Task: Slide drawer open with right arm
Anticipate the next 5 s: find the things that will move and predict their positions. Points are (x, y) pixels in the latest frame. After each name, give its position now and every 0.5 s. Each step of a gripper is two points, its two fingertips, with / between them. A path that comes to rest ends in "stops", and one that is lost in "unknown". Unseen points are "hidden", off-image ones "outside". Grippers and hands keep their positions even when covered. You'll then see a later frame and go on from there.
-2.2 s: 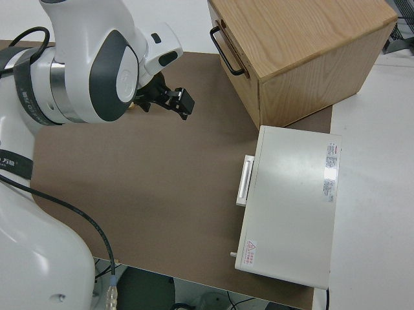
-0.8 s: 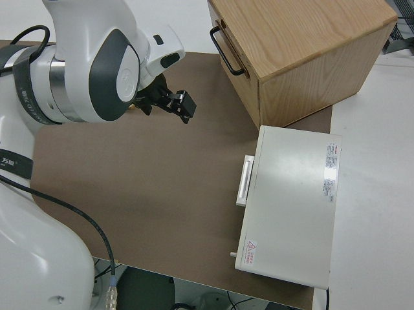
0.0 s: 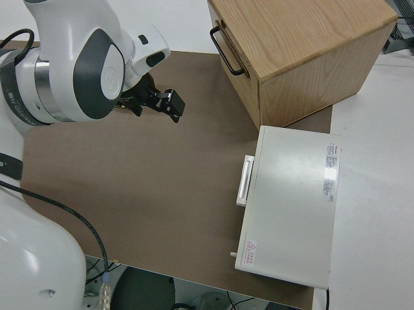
robot's right gripper: (177, 120)/(142, 114) (175, 119)/(141, 117) (175, 118)/(144, 119) (172, 111)/(146, 121) (171, 104)/(153, 122) (172, 101)/(165, 123) (174, 88)/(175, 113) (179, 72)/(185, 98) (194, 61)/(199, 86) (205, 52)/(210, 76) (225, 47)/(227, 67)

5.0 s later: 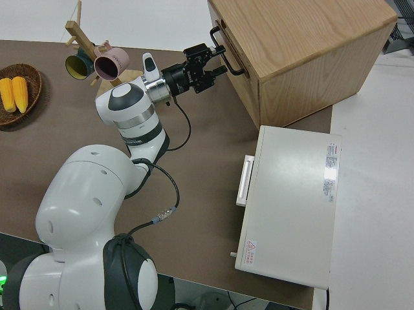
wooden drawer with black handle: (277, 33) (276, 33) (272, 35) (248, 47) (223, 59) (204, 69) (195, 74) (193, 74) stops
small green packet: hidden hidden hidden hidden hidden (195, 87) (186, 92) (184, 93) stops
robot's right gripper: (225, 47)/(227, 67) (231, 48)/(232, 58) (228, 51)/(228, 55) (196, 68)/(196, 72) (169, 81)/(170, 85) (153, 90)/(154, 94) (145, 96)/(146, 100) (141, 99)/(141, 102) (139, 95)/(141, 105) (132, 90)/(136, 111) (121, 102)/(121, 120)

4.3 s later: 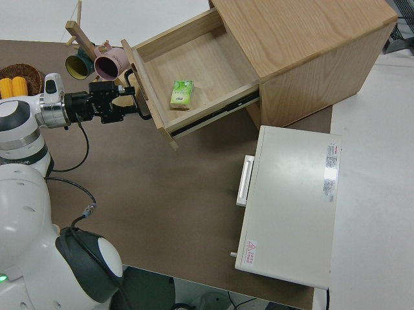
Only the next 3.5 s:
robot's right gripper: (133, 90)/(137, 110) (125, 99)/(128, 118) (119, 103)/(113, 119) (139, 108)/(116, 112) (176, 111)/(145, 105) (200, 117)/(166, 105) (212, 117)/(176, 107) (211, 116)/(175, 106)

